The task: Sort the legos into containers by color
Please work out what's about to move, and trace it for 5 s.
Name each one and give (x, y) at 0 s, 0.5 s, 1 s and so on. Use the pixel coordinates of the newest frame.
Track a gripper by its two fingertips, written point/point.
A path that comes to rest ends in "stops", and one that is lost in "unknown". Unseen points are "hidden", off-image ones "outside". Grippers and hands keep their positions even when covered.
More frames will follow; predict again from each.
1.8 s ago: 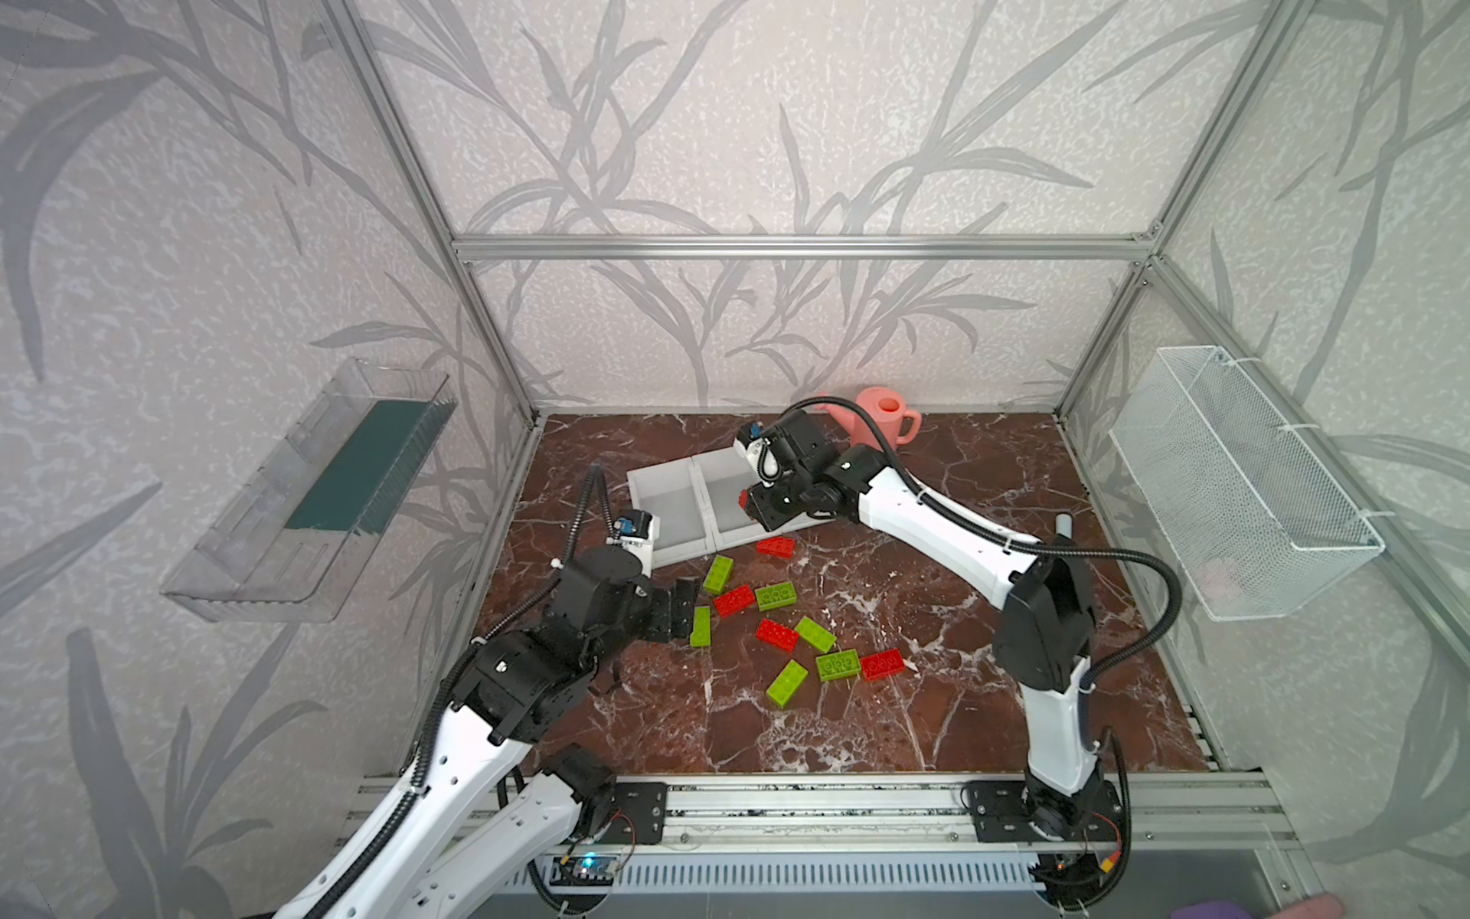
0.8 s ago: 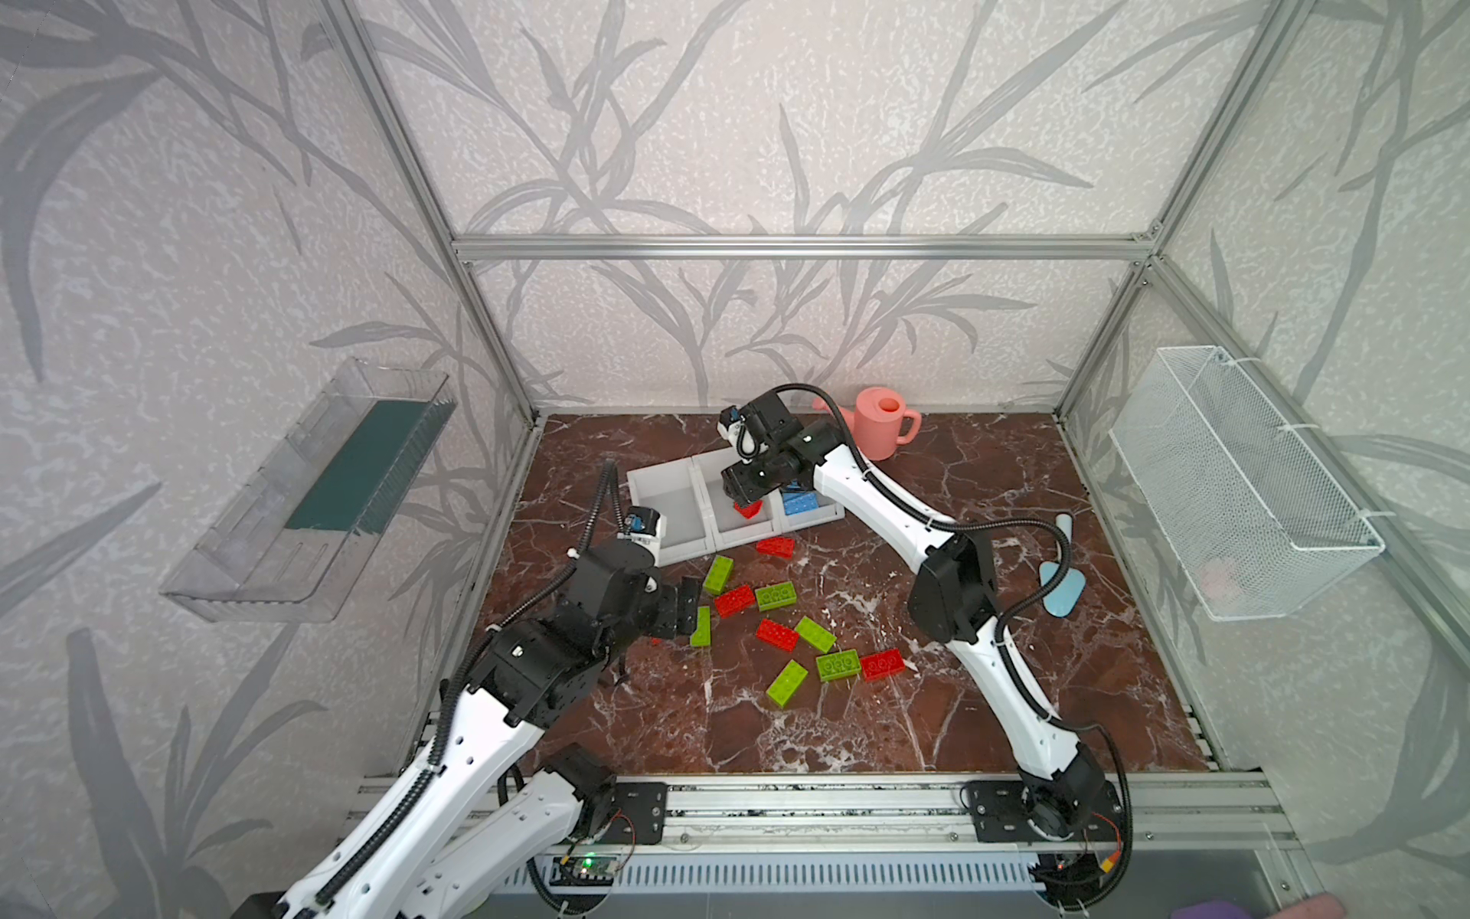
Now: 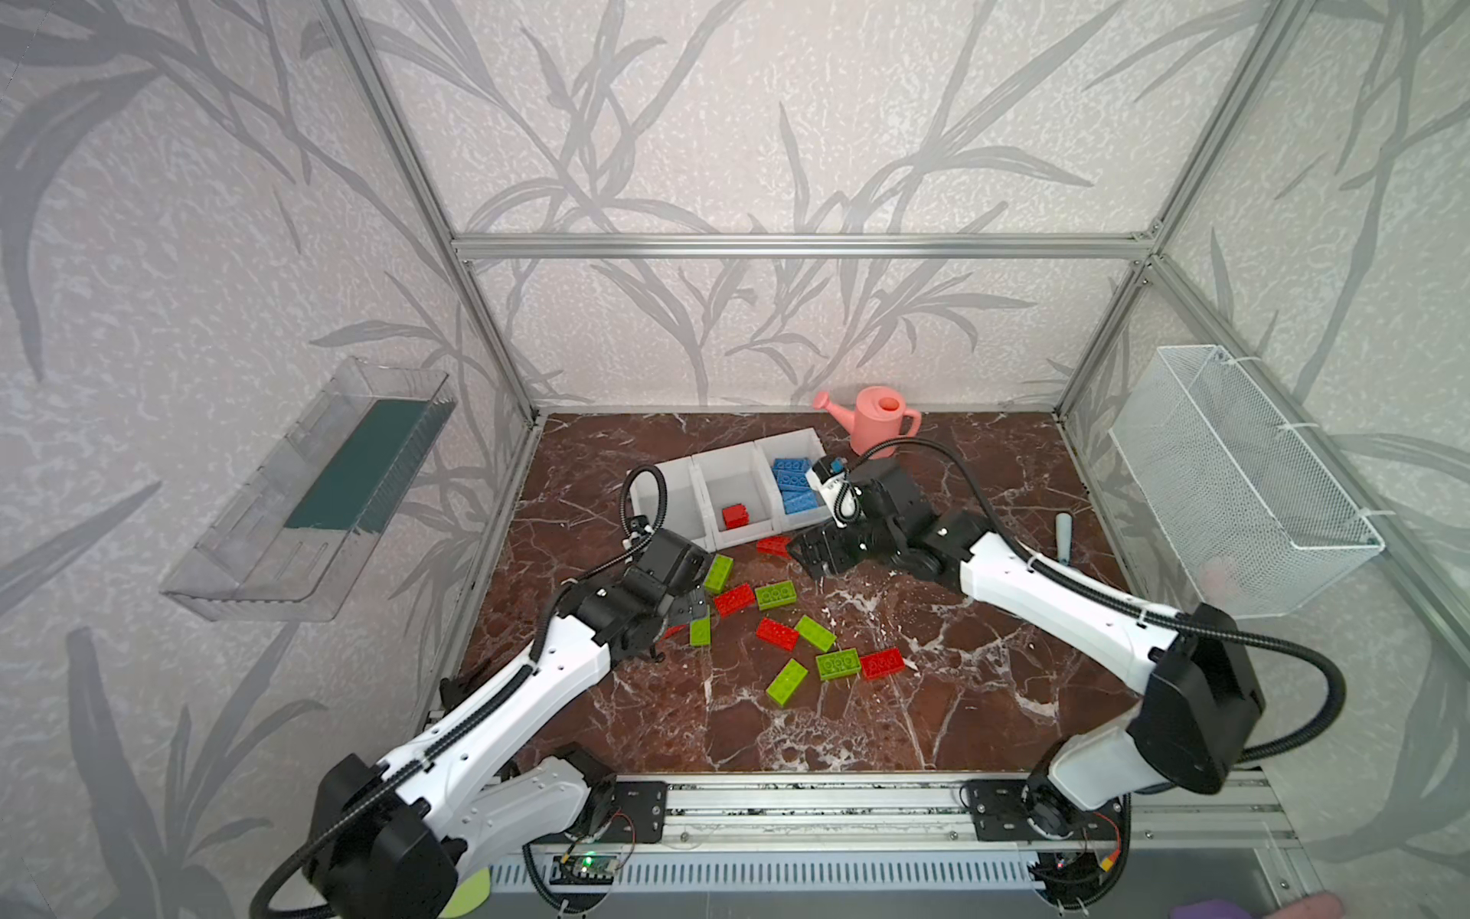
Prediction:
robot's left gripper: (623, 601)/(686, 588) (627, 620)/(680, 593) (637, 626)/(687, 598) (648, 630)/(684, 608) (640, 621)/(673, 601) (661, 528)/(697, 512) (704, 487)/(738, 476) (716, 477)/(748, 468) (703, 482)/(751, 470) (669, 483)/(725, 464) (606, 564)/(667, 547)
robot's right gripper: (788, 549)/(832, 526) (822, 621)/(866, 599) (819, 624)/(862, 603) (817, 627)/(859, 606) (816, 627)/(858, 607) (818, 624)/(859, 604) (820, 624)/(862, 605) (820, 622)/(863, 604) (819, 624)/(864, 603) (799, 623)/(845, 593) (785, 640)/(827, 604)

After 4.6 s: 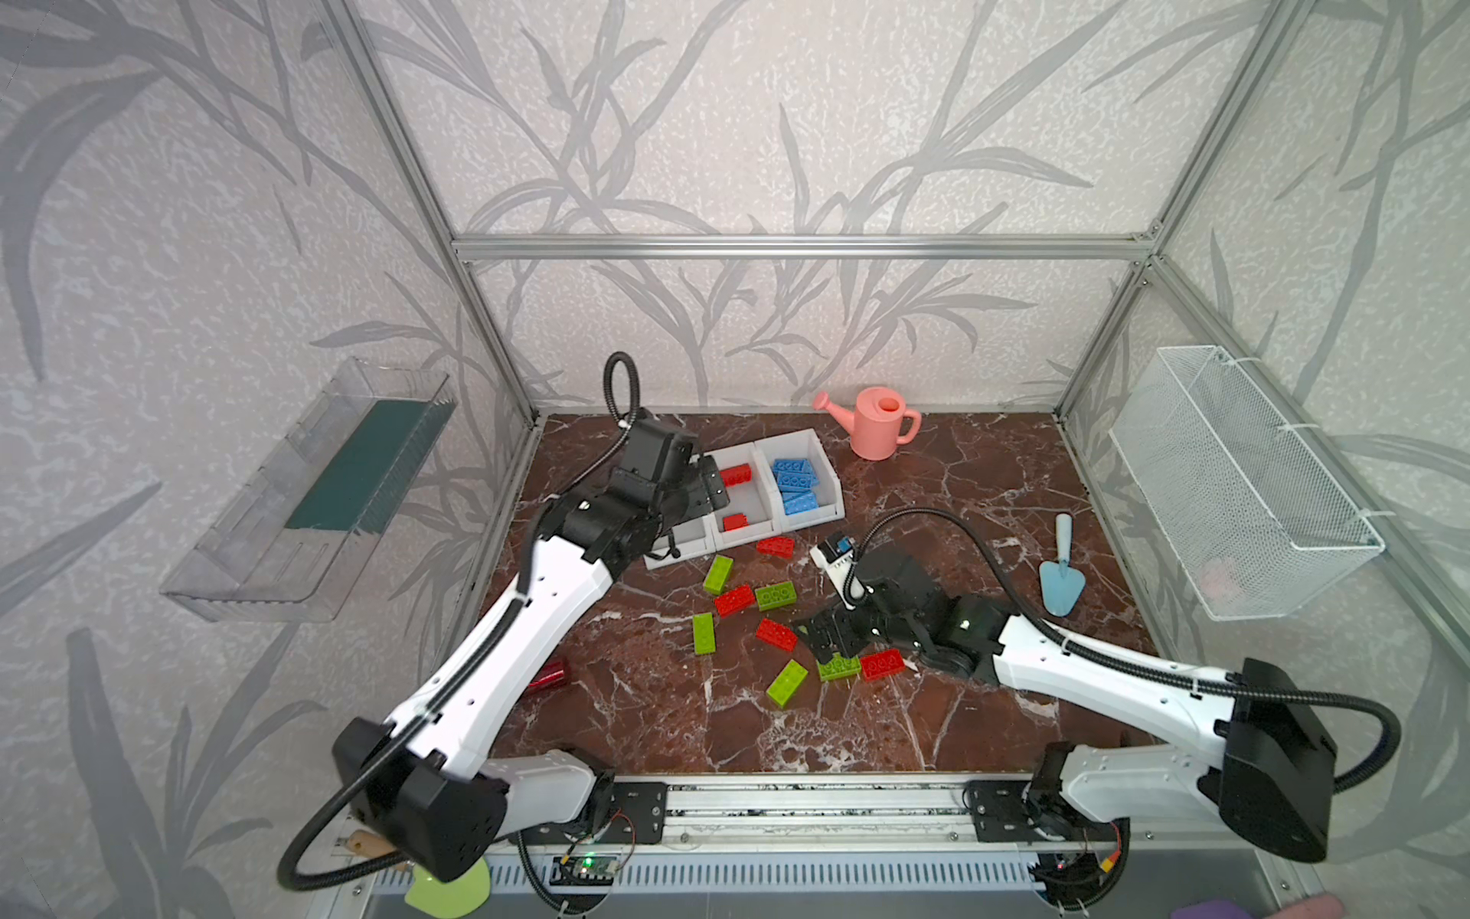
red lego brick: (779, 634) (779, 634) (779, 634) hidden hidden hidden hidden (735, 495) stops
robot's left gripper: (657, 497)/(714, 477) (598, 575)/(660, 557) (593, 593)/(656, 577) (595, 593)/(657, 578) (595, 593)/(657, 578) (592, 593)/(655, 577) (600, 594)/(661, 579) (608, 595)/(671, 583) (630, 599)/(691, 586) (675, 604)/(731, 590) (709, 596)/(757, 580)
robot's right gripper: (792, 627)/(836, 594) (784, 643)/(824, 606) (759, 646)/(796, 607) (767, 644)/(786, 622) (768, 635)/(781, 621) (738, 544)/(753, 532) (725, 487)/(740, 480) (711, 474)/(742, 461) (748, 493)/(786, 474) (846, 588)/(891, 572) (876, 605)/(922, 594)

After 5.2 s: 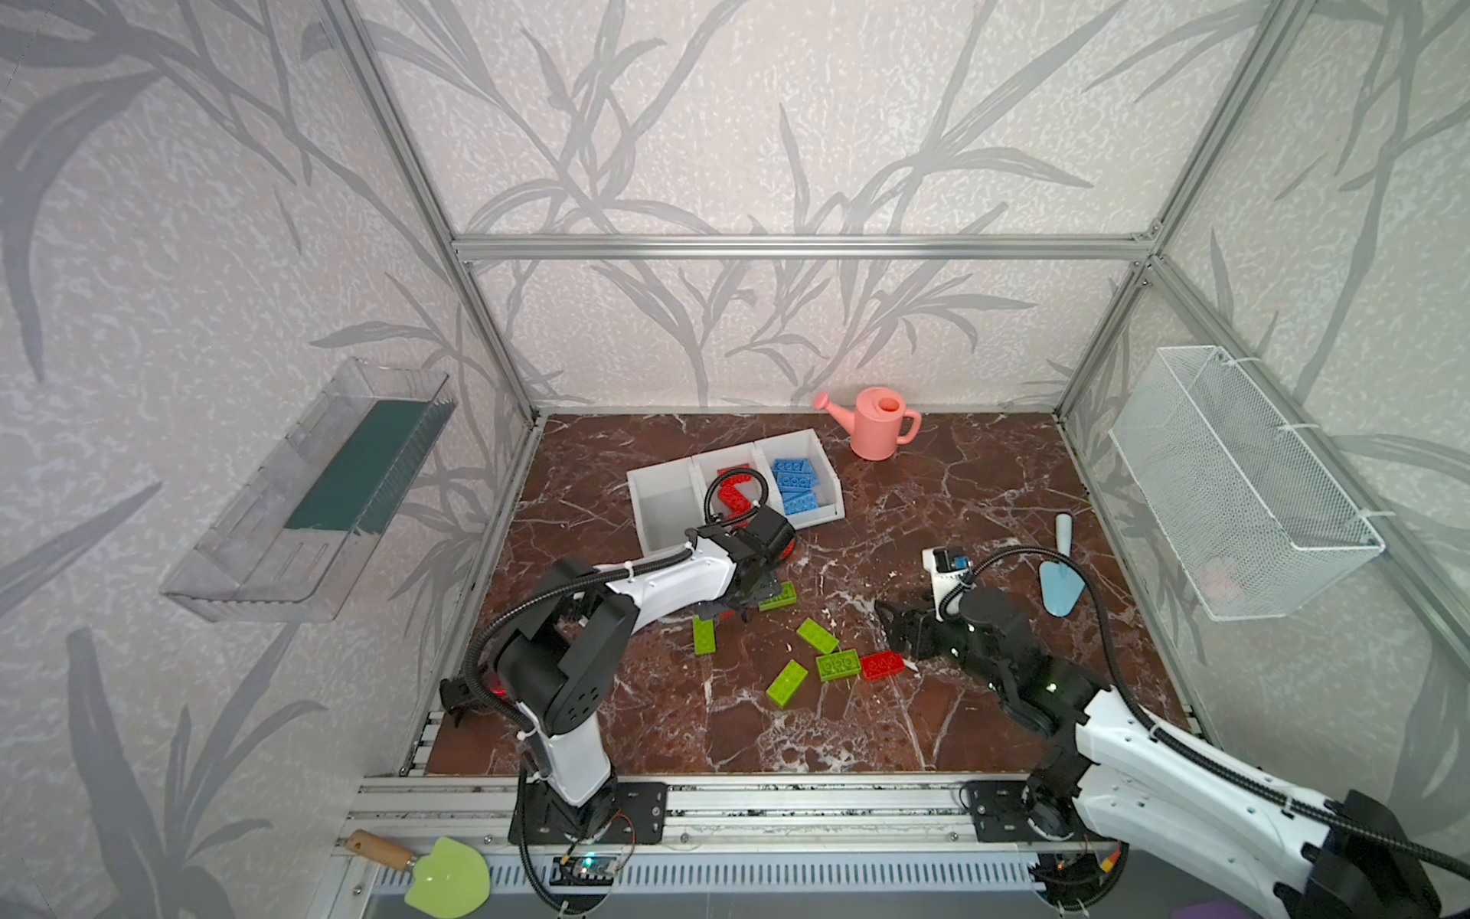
red lego brick: hidden (733, 604) hidden hidden hidden hidden (721, 493) stops
robot's left gripper: (710, 599)/(758, 583) (711, 599)/(754, 585) (717, 599)/(749, 588) (714, 587)/(748, 577) (725, 501)/(760, 491) (720, 482)/(752, 473) (708, 484)/(752, 473) (667, 496)/(723, 477) (604, 564)/(668, 547) (591, 584)/(656, 569) (590, 583)/(655, 568)
robot's right gripper: (877, 603)/(922, 592) (876, 601)/(921, 590) (875, 603)/(920, 592) (874, 602)/(919, 592) (872, 604)/(918, 594) (871, 605)/(917, 596) (865, 598)/(913, 588) (796, 561)/(853, 553) (757, 545)/(812, 548) stops

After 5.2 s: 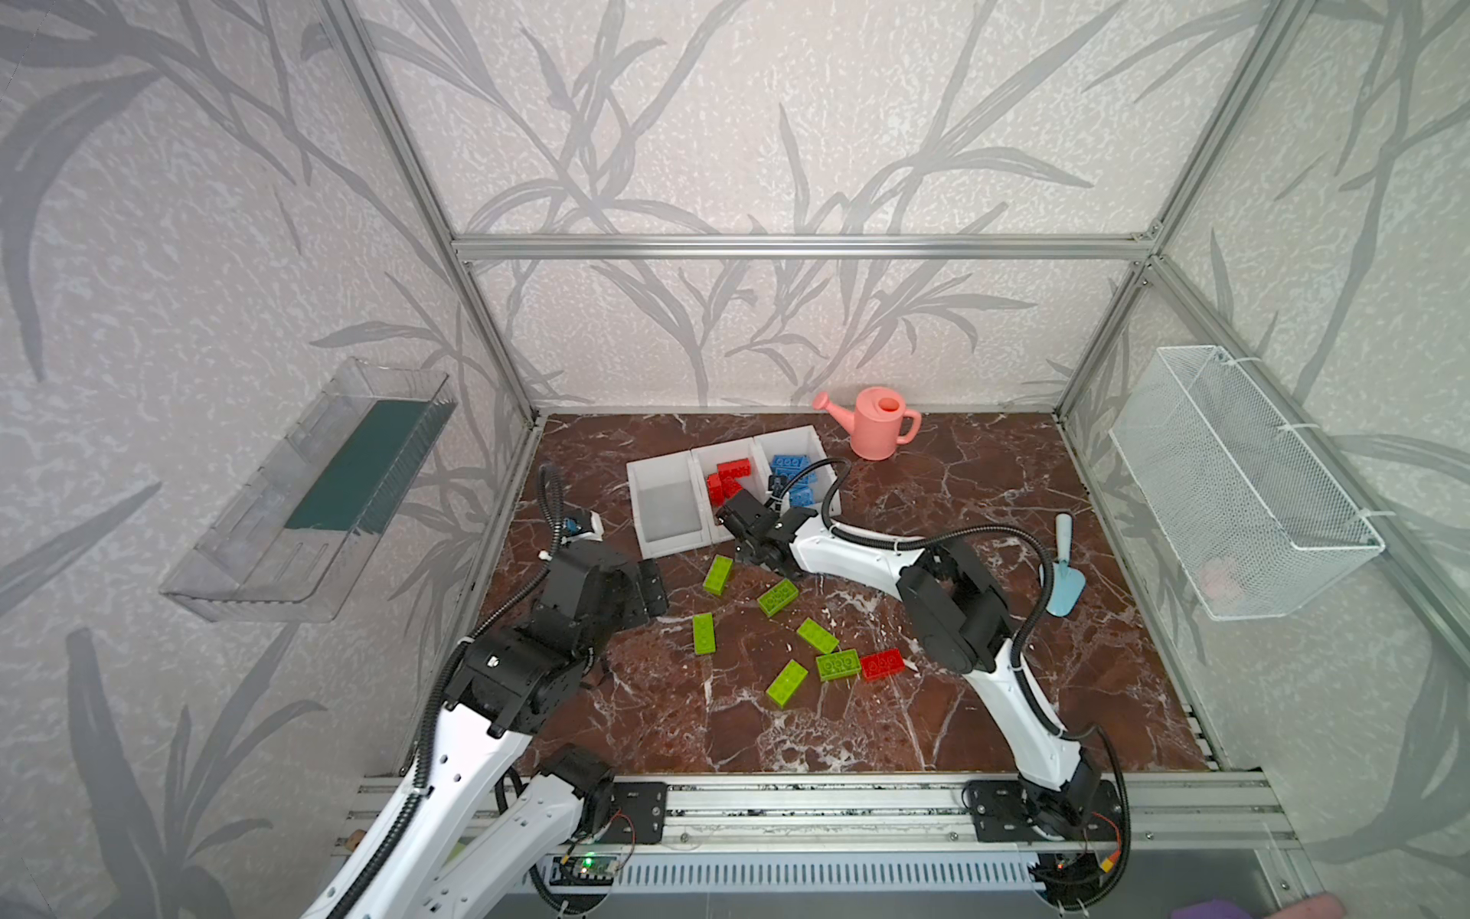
robot's left gripper: (590, 584)/(655, 568) (588, 584)/(653, 568) (583, 585)/(649, 569) (586, 585)/(652, 570) (594, 588)/(659, 576) (620, 583)/(686, 581) (706, 590)/(765, 613) (810, 617)/(856, 660) (853, 632)/(889, 680) (860, 645)/(889, 687) (874, 652)/(886, 671)
robot's right gripper: (753, 538)/(802, 542) (766, 547)/(800, 548) (768, 540)/(804, 535) (726, 485)/(760, 476) (707, 475)/(741, 467) (714, 486)/(758, 474) (853, 485)/(896, 486) (936, 560)/(972, 583) (940, 568)/(970, 599) stops

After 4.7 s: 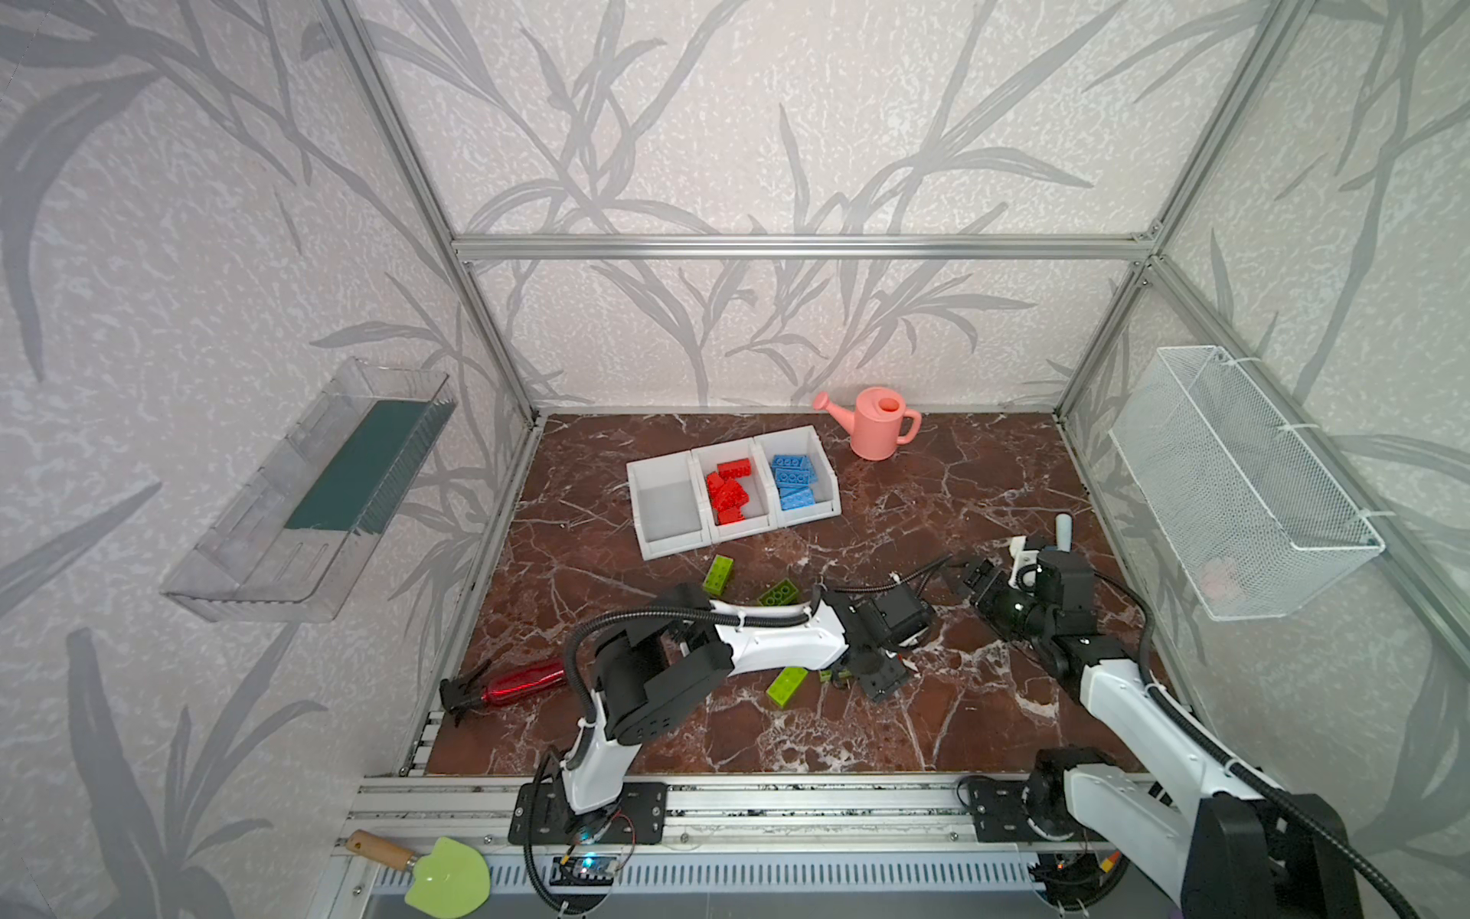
robot's left gripper: (865, 646)/(891, 682) (876, 649)/(887, 665) (855, 574)/(870, 588) (746, 474)/(764, 476) (724, 457)/(741, 457) (713, 460)/(746, 458) (686, 457)/(733, 449) (641, 555)/(692, 542) (647, 619)/(692, 604) (678, 638)/(714, 628) (691, 640)/(710, 635)
robot's right gripper: (942, 567)/(971, 597) (942, 567)/(971, 598) (940, 568)/(969, 598) (918, 576)/(949, 602) (913, 577)/(945, 600) (905, 583)/(940, 601) (871, 583)/(914, 585) (790, 601)/(837, 583) (777, 598)/(825, 582) (785, 606)/(834, 591) (792, 617)/(840, 601)

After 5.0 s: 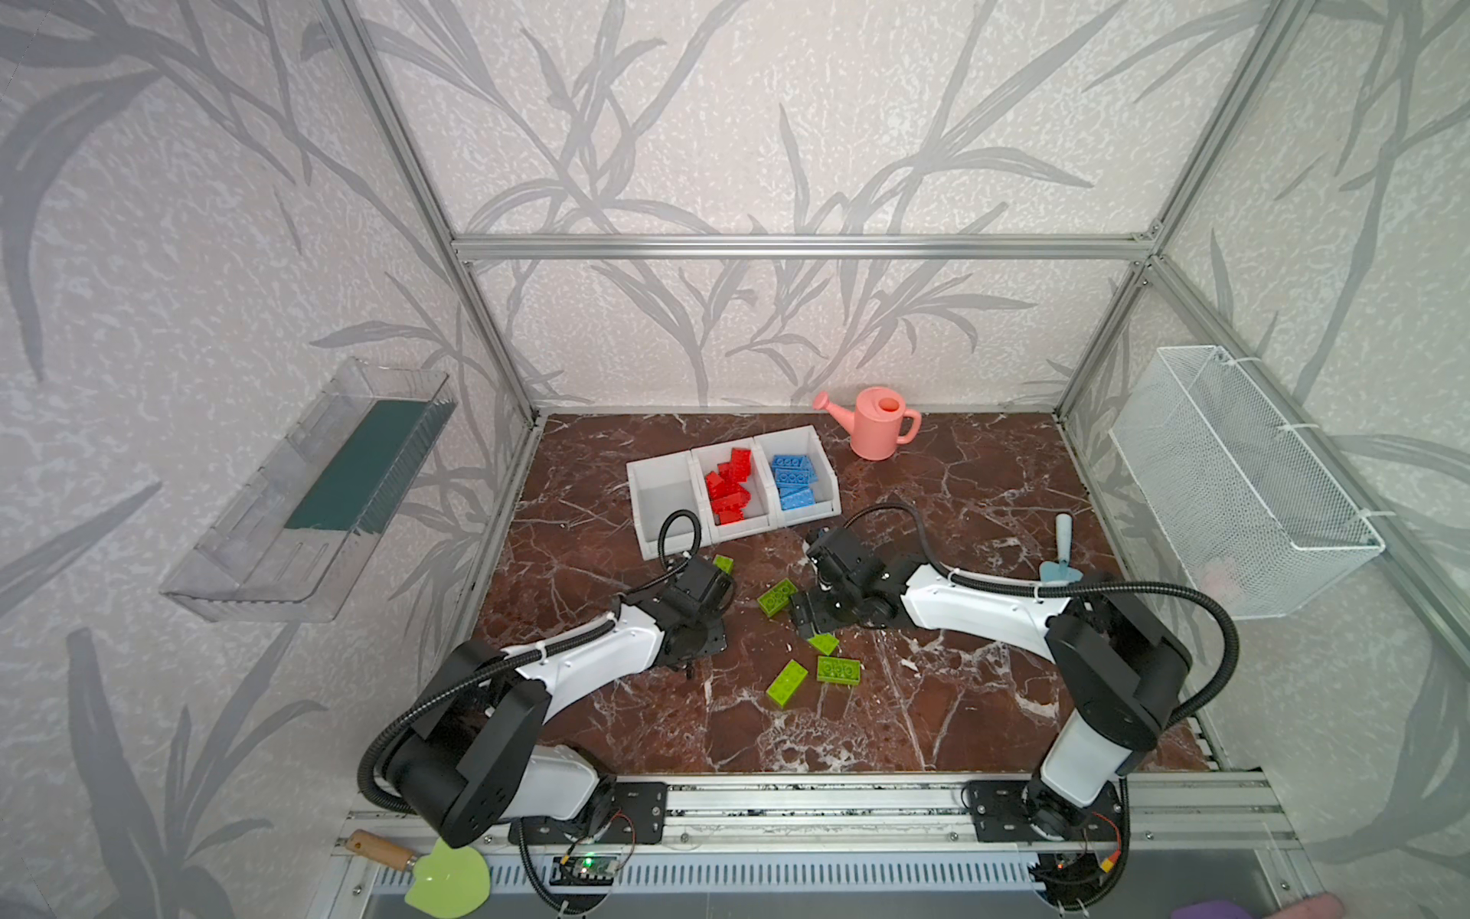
robot's left gripper: (691, 640)/(709, 635) (693, 599)/(710, 594) (670, 535)/(687, 530) (660, 497)/(675, 493) (656, 507)/(680, 503) (642, 486)/(681, 476) (626, 548)/(667, 538) (619, 570)/(661, 562) stops
robot's right gripper: (792, 617)/(840, 601) (789, 612)/(837, 596) (781, 609)/(828, 593) (775, 620)/(819, 607) (774, 618)/(818, 606) (767, 618)/(813, 606) (745, 605)/(790, 595) (738, 615)/(782, 597) (757, 614)/(798, 597) (748, 615)/(785, 601) (752, 608)/(776, 599)

